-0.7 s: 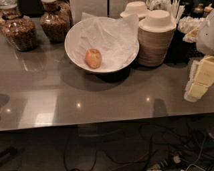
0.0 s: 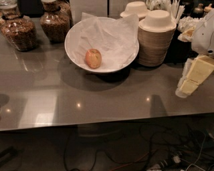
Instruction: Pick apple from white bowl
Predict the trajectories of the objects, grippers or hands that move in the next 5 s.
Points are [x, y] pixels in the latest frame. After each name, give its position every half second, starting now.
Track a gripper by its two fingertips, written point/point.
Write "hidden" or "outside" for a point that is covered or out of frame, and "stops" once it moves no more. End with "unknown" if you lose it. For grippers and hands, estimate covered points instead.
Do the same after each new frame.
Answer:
robot gripper: [181, 95]/[179, 38] [158, 81]/[159, 29] [135, 68]/[140, 19] [119, 59]/[125, 13] [115, 57]/[120, 12] [110, 55]/[115, 11] [107, 58]/[110, 16] [105, 60]/[106, 31] [103, 63]/[103, 39] [100, 66]/[100, 43] [97, 67]/[96, 44]

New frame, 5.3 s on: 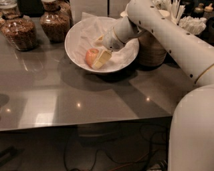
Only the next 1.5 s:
red-yellow apple: [93, 58] [94, 57] [94, 53] [95, 50]
robot gripper: [95, 67]/[94, 44] [94, 66]/[94, 46] [94, 63]/[94, 44] [95, 60]/[94, 41]

